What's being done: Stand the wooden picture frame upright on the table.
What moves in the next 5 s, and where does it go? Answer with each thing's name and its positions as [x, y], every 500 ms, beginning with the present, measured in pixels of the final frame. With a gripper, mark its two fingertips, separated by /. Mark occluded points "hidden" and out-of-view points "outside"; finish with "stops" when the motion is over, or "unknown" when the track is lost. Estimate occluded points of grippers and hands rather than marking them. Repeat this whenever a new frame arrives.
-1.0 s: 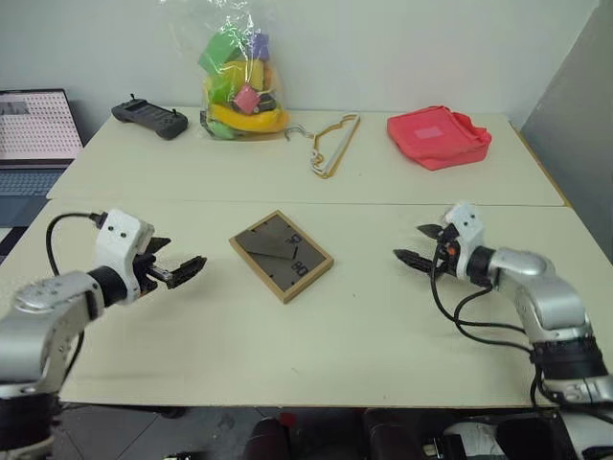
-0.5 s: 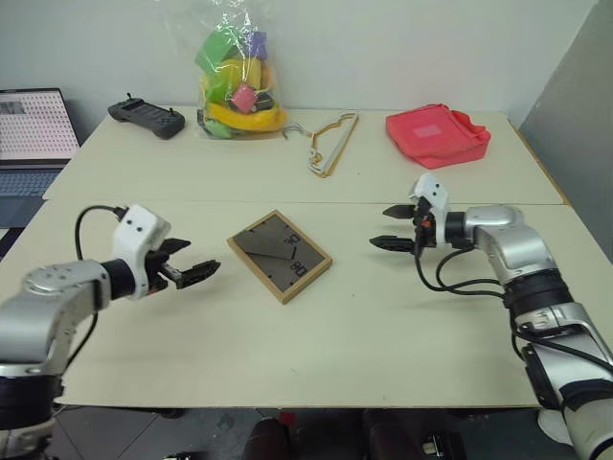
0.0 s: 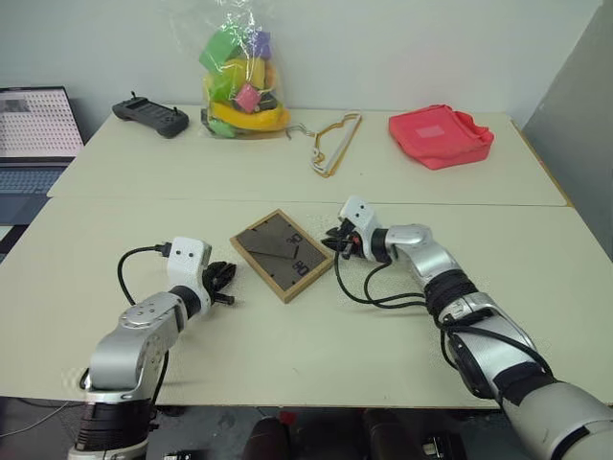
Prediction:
wooden picture frame: [282, 256] [293, 261] [346, 292] [357, 299] [354, 300] [336, 303] [325, 295] [318, 265] [311, 230] [311, 244] [327, 262]
left gripper: [231, 264]/[236, 267] [253, 257]/[257, 260] [311, 288]/[315, 292] [283, 311]/[286, 313] [286, 310]/[289, 307] [307, 317]/[315, 311] [319, 309]/[324, 305] [308, 283]/[310, 279] [304, 252]/[306, 248] [301, 264]/[304, 260] [312, 279]/[315, 275]
right gripper: [326, 233]/[321, 241] [325, 250]/[323, 254] [370, 278]/[368, 283] [403, 270]/[401, 274] [401, 286]/[400, 290] [373, 291]/[371, 294] [370, 267]/[367, 272] [374, 214]/[366, 227] [312, 199]/[296, 239] [350, 216]/[346, 252] [385, 177]/[374, 222]

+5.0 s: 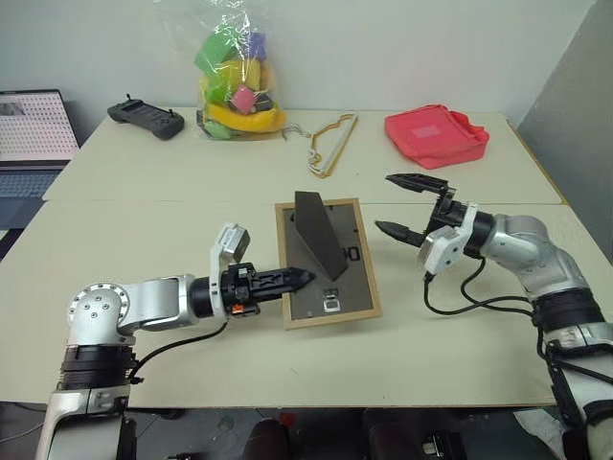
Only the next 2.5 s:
wooden picture frame: [327, 262] [338, 264] [341, 263] [329, 243] [318, 223] [313, 216]
left gripper: [312, 279]/[315, 275] [321, 284]/[325, 280] [322, 283]/[326, 278] [286, 271]/[304, 277] [251, 260]/[283, 276] [238, 255]/[275, 276]
right gripper: [385, 177]/[374, 222] [338, 210]/[343, 245] [340, 225]/[343, 235] [333, 231]/[332, 240] [326, 236]/[321, 246] [324, 237]/[317, 249]

